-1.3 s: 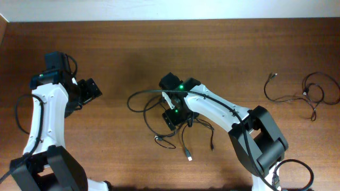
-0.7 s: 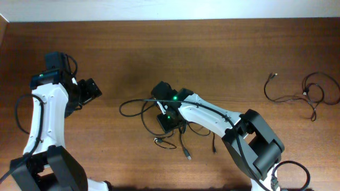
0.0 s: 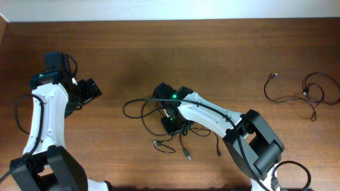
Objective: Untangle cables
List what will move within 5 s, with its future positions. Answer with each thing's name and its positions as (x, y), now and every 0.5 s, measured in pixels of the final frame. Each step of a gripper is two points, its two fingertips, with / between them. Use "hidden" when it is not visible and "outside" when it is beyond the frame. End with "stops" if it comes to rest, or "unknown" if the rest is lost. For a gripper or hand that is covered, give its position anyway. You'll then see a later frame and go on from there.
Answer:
thin black cable: (185, 136) (186, 137) (187, 138) (182, 134) (163, 113) (165, 127) (165, 131) (159, 131) (194, 94) (247, 76) (266, 81)
robot's right gripper: (171, 133)/(178, 130) (169, 125)/(175, 122) (177, 132)/(186, 129) (171, 136)/(171, 136) (154, 101)/(154, 101) (161, 128)/(165, 126) (149, 148)/(169, 135) (156, 141)/(156, 141) (183, 75)/(183, 75) (258, 53)/(259, 53) (253, 63)/(275, 68)

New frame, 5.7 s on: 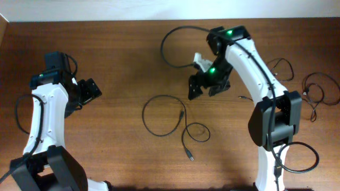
thick black cable: (176, 123) (173, 122) (169, 120) (166, 118) (163, 114) (161, 113) (160, 114) (161, 114) (161, 115) (157, 117) (151, 116)
robot's left gripper: (74, 110)/(97, 95) (106, 95)/(106, 95) (142, 115)/(142, 115) (151, 119)/(151, 119) (151, 119)/(151, 119) (150, 117)/(151, 117) (130, 109)/(133, 109) (120, 97)/(121, 97) (109, 97)/(128, 90) stops
robot's right gripper: (190, 99)/(208, 96) (190, 111)/(208, 108) (177, 138)/(182, 137) (145, 106)/(145, 106) (153, 95)/(153, 95) (171, 107)/(187, 107) (150, 131)/(166, 123) (146, 140)/(163, 124) (152, 136)/(164, 121) (153, 133)/(157, 127) (150, 135)/(150, 135)

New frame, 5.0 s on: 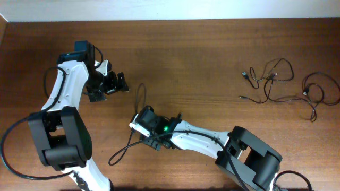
thick black cable: (151, 116) (192, 73) (236, 72) (251, 85) (247, 89) (245, 93) stops
robot's left gripper: (107, 98)/(128, 90) (107, 98)/(128, 90) (107, 98)/(128, 90) (107, 98)/(128, 90) (107, 98)/(128, 90) (107, 98)/(128, 90) (107, 98)/(128, 90) (106, 91)/(129, 83) (92, 57)/(119, 54) (106, 64)/(132, 69) (115, 110)/(138, 114)
robot's right gripper: (150, 135)/(150, 135) (161, 88)/(161, 88) (242, 69)/(242, 69) (240, 78)/(240, 78) (234, 84)/(257, 81) (226, 69)/(249, 69) (221, 69)/(243, 69) stops

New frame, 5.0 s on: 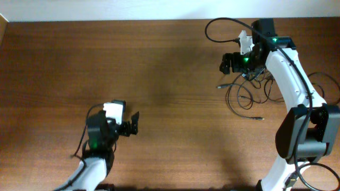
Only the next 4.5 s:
robot's left gripper: (115, 110)/(138, 114) (112, 129)/(136, 134) (102, 114)/(130, 119) stops
robot's right gripper: (221, 69)/(243, 69) (221, 69)/(243, 69) (221, 69)/(243, 69) (221, 69)/(243, 69) (224, 62)/(247, 62) (263, 65)/(302, 54) (272, 143)/(315, 127) (257, 121)/(297, 109) (248, 113)/(277, 112) (244, 116)/(273, 114)

